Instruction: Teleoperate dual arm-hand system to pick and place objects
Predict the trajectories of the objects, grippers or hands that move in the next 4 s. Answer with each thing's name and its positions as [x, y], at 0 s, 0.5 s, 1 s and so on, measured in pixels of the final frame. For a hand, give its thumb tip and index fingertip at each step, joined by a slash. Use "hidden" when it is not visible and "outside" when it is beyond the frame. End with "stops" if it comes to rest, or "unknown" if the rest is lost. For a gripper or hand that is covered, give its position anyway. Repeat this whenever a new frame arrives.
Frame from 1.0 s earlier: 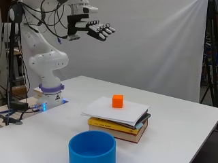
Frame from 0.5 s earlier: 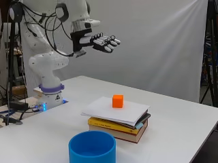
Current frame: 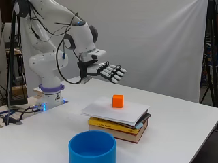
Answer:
orange cube: [118, 101] [117, 102] [115, 102] [112, 69] [76, 81] [100, 101] [107, 124] [99, 147] [93, 156]
five-fingered robot hand: [114, 75]/[125, 72] [114, 89]/[123, 86] [114, 99]/[122, 97] [111, 67]/[121, 61] [75, 77]/[85, 73] [100, 96]/[117, 89] [107, 117]/[129, 109] [102, 133]/[120, 129] [110, 84]/[127, 80]

